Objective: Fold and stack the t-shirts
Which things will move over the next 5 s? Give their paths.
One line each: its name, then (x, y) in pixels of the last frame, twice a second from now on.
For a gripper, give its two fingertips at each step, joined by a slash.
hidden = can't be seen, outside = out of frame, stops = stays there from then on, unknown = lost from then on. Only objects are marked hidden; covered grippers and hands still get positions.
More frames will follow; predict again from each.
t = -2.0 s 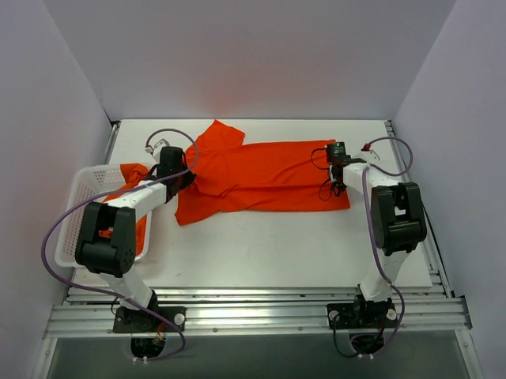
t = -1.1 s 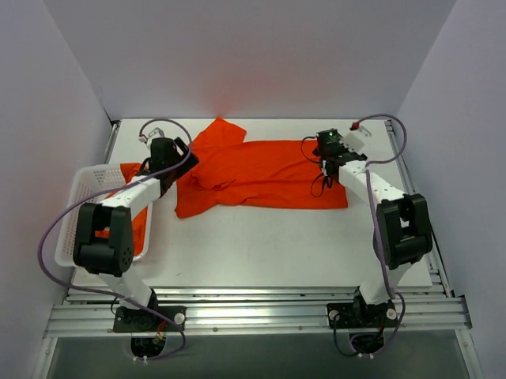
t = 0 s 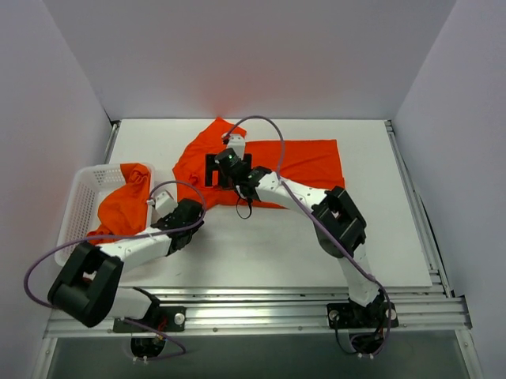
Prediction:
robot's left gripper: (183, 229)/(195, 219) (183, 221)/(184, 219) (177, 220)/(178, 218) stops
robot's right gripper: (208, 177)/(235, 176) (207, 184)/(233, 183) (202, 184)/(227, 183) (203, 187)/(223, 187) (213, 188)/(215, 187) (212, 170)/(214, 171) (219, 154)/(243, 159) (198, 157)/(223, 158) (190, 172)/(213, 172) (187, 173)/(208, 174) (189, 175)/(197, 175)

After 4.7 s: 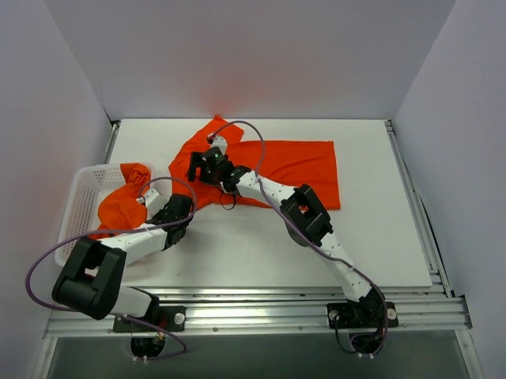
robot's right gripper: (187, 175)/(207, 176) (189, 176)/(194, 176) (192, 183)/(200, 183) (194, 175)/(203, 174) (192, 169)/(200, 169) (196, 176)/(204, 176) (200, 178)/(208, 178) (202, 177)/(210, 177) (196, 170)/(203, 170) (197, 172)/(204, 172) (200, 175)/(201, 175)

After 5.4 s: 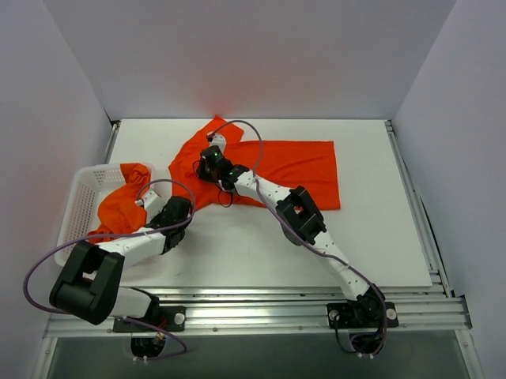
orange t-shirt: (249, 172) (249, 171) (251, 170) (251, 170) (251, 170) (251, 169) (259, 181) (268, 196) (263, 210) stops
robot's left gripper: (178, 220)/(178, 220) (178, 220)/(178, 220) (177, 220)/(177, 220) (172, 214)/(188, 198) (179, 215)/(194, 200) (179, 202)/(184, 195) (182, 203)/(182, 203) (190, 223)/(190, 223) (177, 252)/(192, 236) (170, 205)/(192, 190) (186, 141)/(204, 135)
robot's right gripper: (197, 171)/(199, 171) (192, 152)/(209, 155) (202, 130)/(224, 130) (286, 159)/(311, 171) (297, 202)/(320, 217) (304, 190)/(315, 199) (323, 203)/(324, 204) (342, 217)/(344, 218) (335, 220)/(355, 242) (331, 168)/(355, 187) (322, 162)/(344, 177)

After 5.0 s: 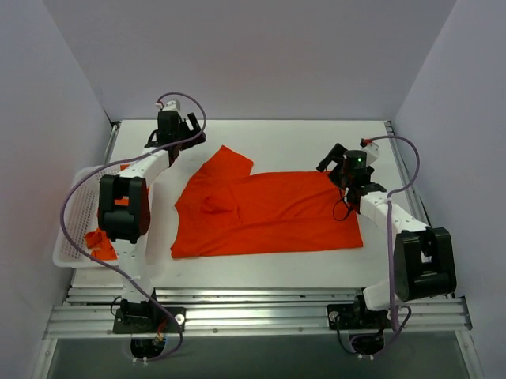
robot's left gripper: (186, 141)/(204, 135) (203, 146)/(219, 140) (211, 149)/(226, 143) (220, 152)/(230, 148) (226, 154)/(226, 154) (226, 155)/(226, 155) (226, 155)/(226, 155) (226, 155)/(226, 155) (223, 157)/(223, 157) (218, 151)/(218, 151) (218, 164)/(218, 164)
robot's right gripper: (322, 162)/(344, 177) (332, 159)/(351, 175) (340, 164)/(359, 182) (345, 166)/(363, 184) (342, 172)/(359, 190) (339, 166)/(355, 183) (338, 161)/(352, 175) (340, 169)/(342, 170) (340, 170)/(341, 171) (344, 168)/(345, 169) (348, 169)/(349, 171)

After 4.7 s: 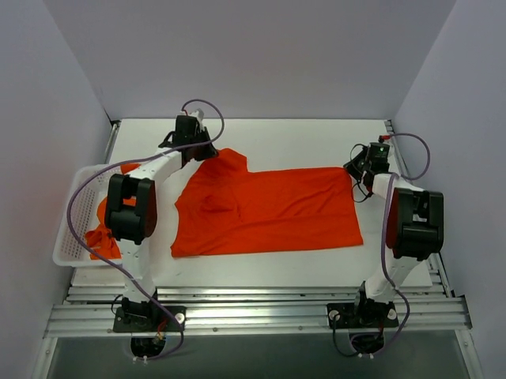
orange t-shirt: (263, 209) (265, 213) (267, 220) (268, 223) (268, 223) (268, 223) (267, 223) stops
robot's left gripper: (218, 154)/(218, 154) (213, 170)/(213, 170) (209, 191)/(209, 191) (209, 216)/(218, 216) (192, 227)/(208, 223) (205, 216)/(221, 212) (218, 210)/(233, 208) (223, 218)/(227, 218) (221, 213)/(221, 213) (223, 242)/(233, 242) (221, 261)/(237, 263)
robot's right gripper: (345, 166)/(347, 167) (349, 174)/(350, 175) (349, 187)/(351, 188) (354, 197)/(358, 200) (358, 187)/(377, 207) (351, 182)/(369, 201) (350, 183)/(368, 201) (349, 183)/(368, 201) (349, 184)/(367, 202) stops

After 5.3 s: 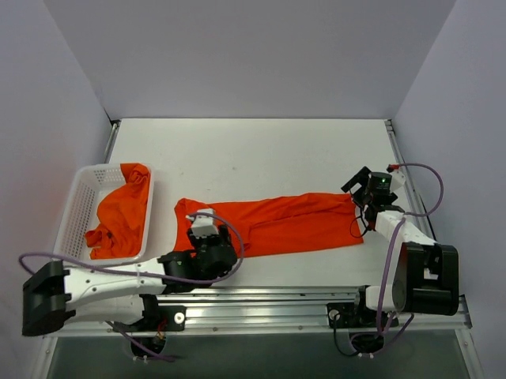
orange t-shirt: (264, 227) (265, 227) (268, 220) (264, 217) (258, 210) (243, 211) (240, 209) (242, 210) (236, 207) (221, 203) (228, 216)
robot's left gripper: (212, 237)/(229, 235) (185, 225)/(197, 219) (192, 203)/(197, 200) (204, 172)/(204, 172) (213, 151)/(213, 151) (211, 157)/(211, 157) (194, 147)/(194, 147) (201, 184)/(201, 184) (213, 159)/(213, 159) (237, 150)/(237, 150) (243, 147)/(243, 147)
robot's right gripper: (346, 186)/(365, 203) (334, 183)/(354, 199) (334, 184)/(354, 200) (329, 187)/(349, 202) (306, 207)/(327, 220) (270, 216)/(290, 226) (266, 212)/(286, 222) (269, 215)/(289, 225) (257, 228)/(277, 236) (194, 253)/(209, 256) (202, 273)/(229, 276)

